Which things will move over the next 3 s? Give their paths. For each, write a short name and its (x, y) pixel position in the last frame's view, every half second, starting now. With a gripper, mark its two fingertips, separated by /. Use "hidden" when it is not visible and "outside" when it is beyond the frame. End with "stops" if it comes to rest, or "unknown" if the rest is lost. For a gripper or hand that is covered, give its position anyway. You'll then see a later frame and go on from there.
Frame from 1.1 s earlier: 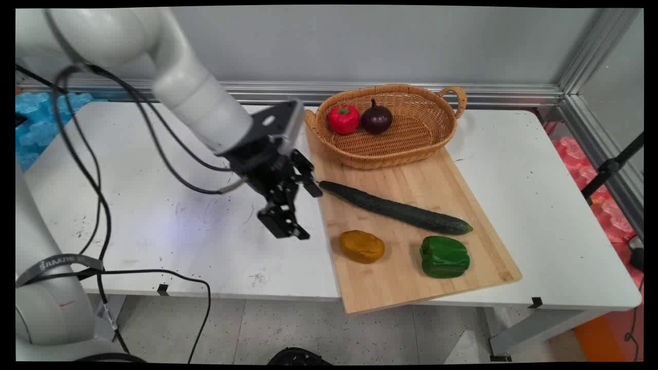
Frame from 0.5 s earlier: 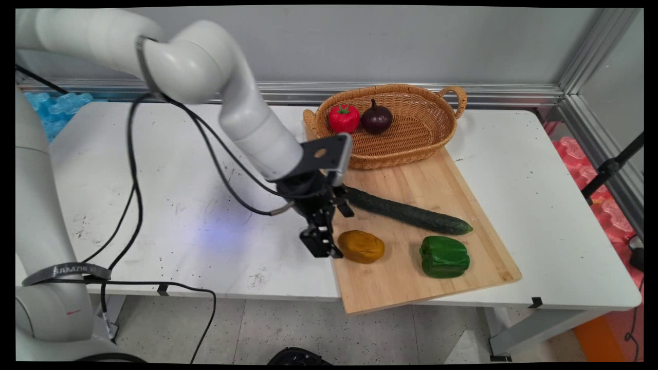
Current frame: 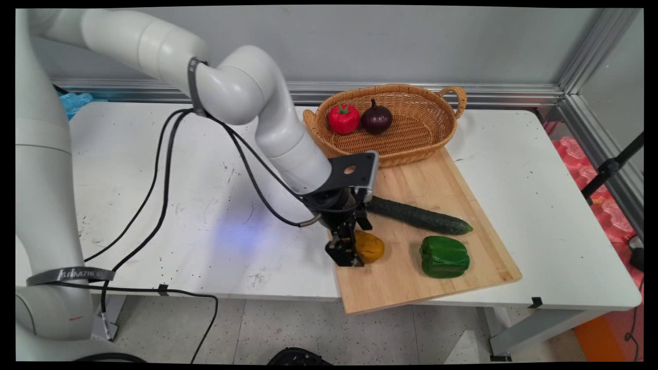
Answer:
yellow-brown potato: (362, 247) (365, 211) (369, 176) (367, 127) (370, 92) (383, 85) (397, 88)
black robot gripper: (359, 263)/(368, 227) (364, 227)/(370, 196) (370, 190)/(372, 165) (375, 139)/(371, 118) (382, 100)/(373, 84) (394, 90)/(384, 77) (406, 92)/(396, 79)

